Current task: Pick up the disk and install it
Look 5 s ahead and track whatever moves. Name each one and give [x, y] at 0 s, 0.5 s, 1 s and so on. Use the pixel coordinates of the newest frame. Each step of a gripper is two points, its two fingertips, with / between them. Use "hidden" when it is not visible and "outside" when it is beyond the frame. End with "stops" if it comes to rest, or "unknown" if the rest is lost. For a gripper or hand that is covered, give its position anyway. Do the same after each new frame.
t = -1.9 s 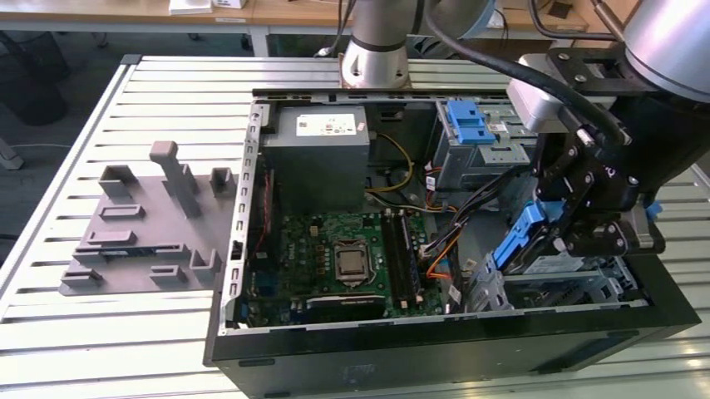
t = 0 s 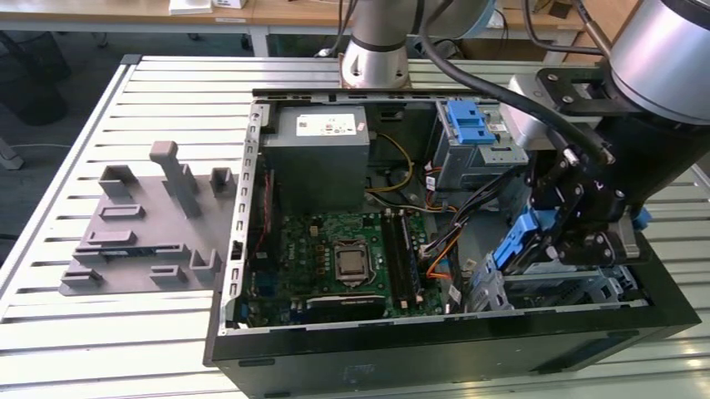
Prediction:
hard disk in blue caddy: [560, 248] [559, 250] [557, 251] [556, 252] [555, 254] [548, 260] [542, 267] [536, 273] stops

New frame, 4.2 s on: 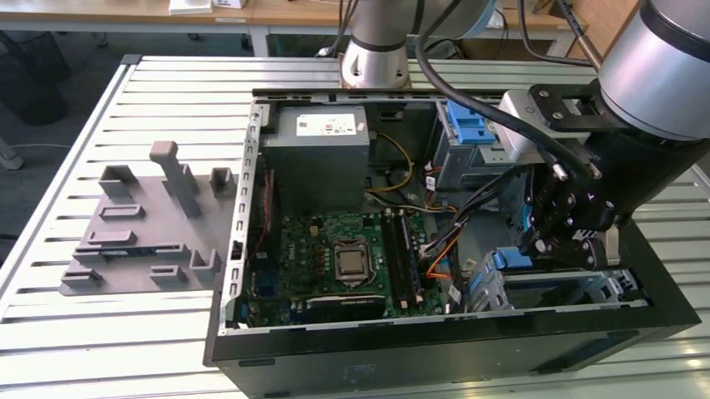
black robot gripper: [521, 246]/[527, 255] [521, 246]/[527, 255] [522, 246]/[527, 255] [522, 245]/[528, 254] [538, 245]/[542, 252] [552, 243]/[556, 249] [563, 237]/[567, 243] [563, 224]/[567, 231] [561, 216]/[566, 224] [558, 212]/[563, 222] [555, 210]/[560, 220]

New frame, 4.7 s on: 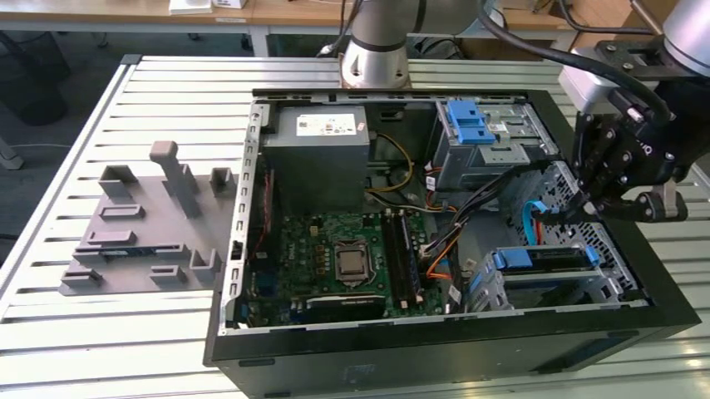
black power connector with red wires: [551, 219] [551, 219] [551, 219] [551, 219] [551, 220] [551, 220] [551, 223] [553, 227] [554, 231] stops
black robot gripper: [557, 211]/[562, 221] [553, 209]/[559, 220] [550, 208]/[555, 219] [549, 210]/[554, 220] [549, 215]/[553, 223] [549, 220]/[553, 227] [550, 224]/[554, 232] [550, 228]/[554, 236] [551, 233]/[554, 240] stops

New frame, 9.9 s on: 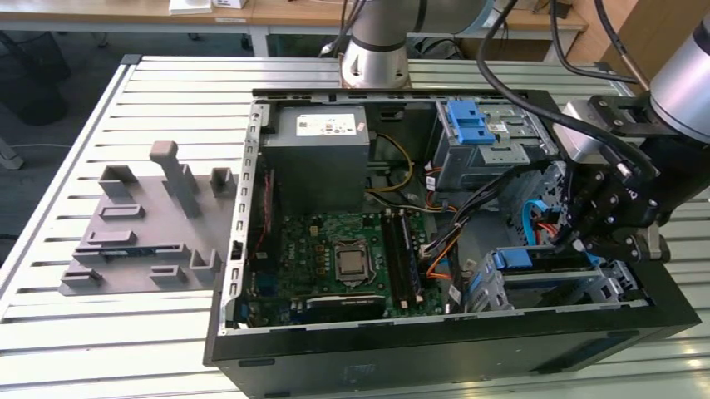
black robot gripper: [552, 243]/[556, 250] [554, 240]/[558, 249] [556, 238]/[560, 247] [560, 236]/[565, 244] [561, 236]/[566, 244] [561, 236]/[566, 244] [561, 236]/[566, 244] [562, 235]/[567, 242] [564, 233]/[568, 241] stops

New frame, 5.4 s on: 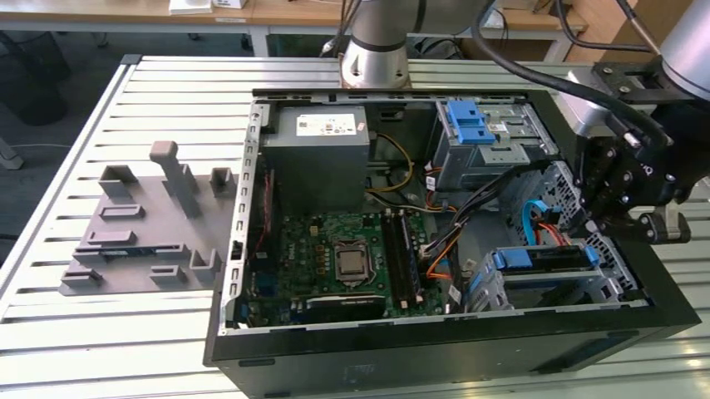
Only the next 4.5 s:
black robot gripper: [566, 226]/[570, 234] [560, 225]/[564, 233] [555, 223]/[560, 231] [554, 218]/[558, 226] [552, 213]/[557, 221] [551, 209]/[555, 217] [549, 207]/[554, 215] [546, 205]/[550, 213] [543, 206]/[547, 214] [539, 208]/[544, 217]

